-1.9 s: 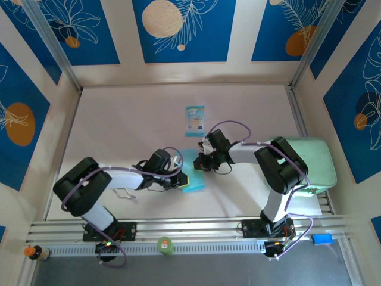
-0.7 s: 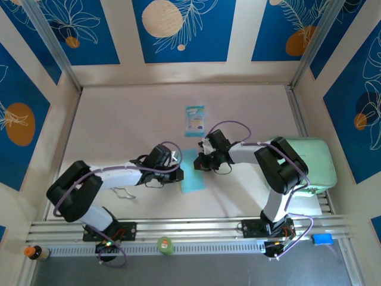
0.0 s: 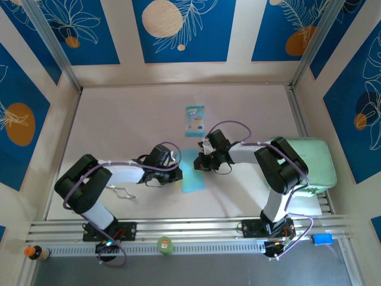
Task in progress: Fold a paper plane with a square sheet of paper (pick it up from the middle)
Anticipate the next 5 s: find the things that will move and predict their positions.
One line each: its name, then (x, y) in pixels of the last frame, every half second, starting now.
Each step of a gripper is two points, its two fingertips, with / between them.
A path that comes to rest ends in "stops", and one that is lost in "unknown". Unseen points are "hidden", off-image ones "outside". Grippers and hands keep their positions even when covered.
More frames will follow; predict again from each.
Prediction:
robot's left gripper: (181, 177)/(182, 177) (183, 169)/(184, 169) (182, 172)/(182, 172) (180, 171)/(181, 170) (183, 176)/(184, 176) (180, 179)/(181, 179) (187, 185)/(187, 185) (184, 193)/(185, 193) (177, 161)/(178, 160) (184, 149)/(185, 149) (182, 154)/(183, 154)
robot's right gripper: (195, 168)/(196, 168) (195, 168)/(196, 168) (195, 168)/(195, 168) (195, 168)/(195, 168) (195, 168)/(195, 168) (195, 168)/(195, 168) (195, 168)/(195, 168) (195, 168)/(195, 168) (194, 161)/(199, 162) (205, 172)/(210, 174) (201, 178)/(207, 180)

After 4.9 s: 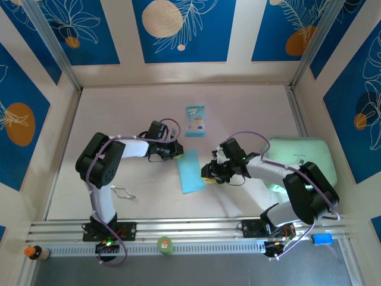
light blue folded paper: (190, 171) (190, 171) (190, 172) (190, 172) (190, 172) (195, 168) (199, 165) stops
robot's left gripper: (183, 154)/(184, 153) (182, 154)/(183, 154) (182, 154)/(183, 154) (183, 154)/(183, 154) (183, 154)/(184, 154) (182, 147)/(186, 145) (183, 151)/(188, 151) (198, 174)/(204, 182) (204, 175)/(210, 187) (203, 172)/(208, 180) (204, 177)/(204, 178)
robot's right gripper: (202, 177)/(207, 179) (200, 181)/(207, 184) (200, 182)/(206, 185) (197, 181)/(203, 183) (195, 175)/(200, 178) (198, 173)/(198, 173) (204, 169)/(205, 170) stops

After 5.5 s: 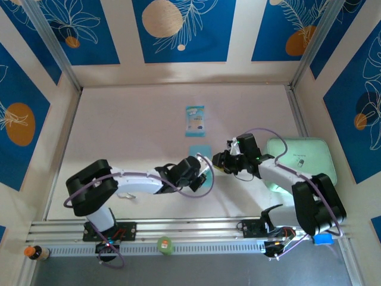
robot's left gripper: (203, 175)/(203, 175) (203, 174)/(204, 174) (202, 175)/(203, 175) (204, 173)/(204, 173) (203, 172)/(204, 172) (201, 173)/(201, 173) (197, 171)/(197, 172) (194, 170)/(195, 170) stops
robot's right gripper: (211, 163)/(215, 165) (213, 175)/(213, 175) (208, 180)/(209, 180) (213, 178)/(213, 178) (209, 174)/(209, 174) (208, 178)/(209, 178) stops

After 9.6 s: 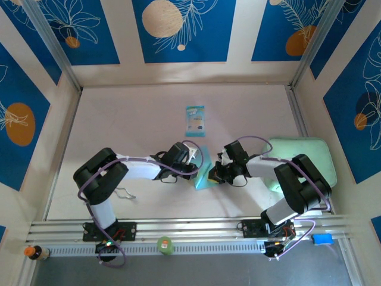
robot's right gripper: (209, 179)/(209, 179) (209, 179)/(209, 179) (209, 179)/(209, 179) (209, 179)/(209, 179) (209, 179)/(209, 179) (209, 174)/(210, 174) (201, 169)/(201, 169) (204, 173)/(205, 173) (204, 167)/(204, 167) (207, 169)/(207, 169) (211, 167)/(211, 167)

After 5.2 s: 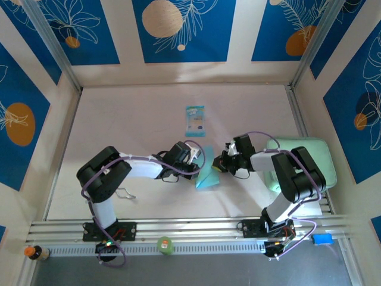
robot's left gripper: (198, 172)/(199, 173) (198, 172)/(199, 173) (198, 173)/(199, 173) (193, 170)/(198, 172) (203, 177)/(204, 177) (205, 181)/(206, 181) (203, 184)/(205, 184) (202, 186)/(203, 186) (199, 191)/(201, 191) (200, 186)/(201, 186) (203, 184)/(203, 184)
robot's right gripper: (213, 165)/(213, 165) (210, 162)/(210, 162) (206, 173)/(206, 173) stops

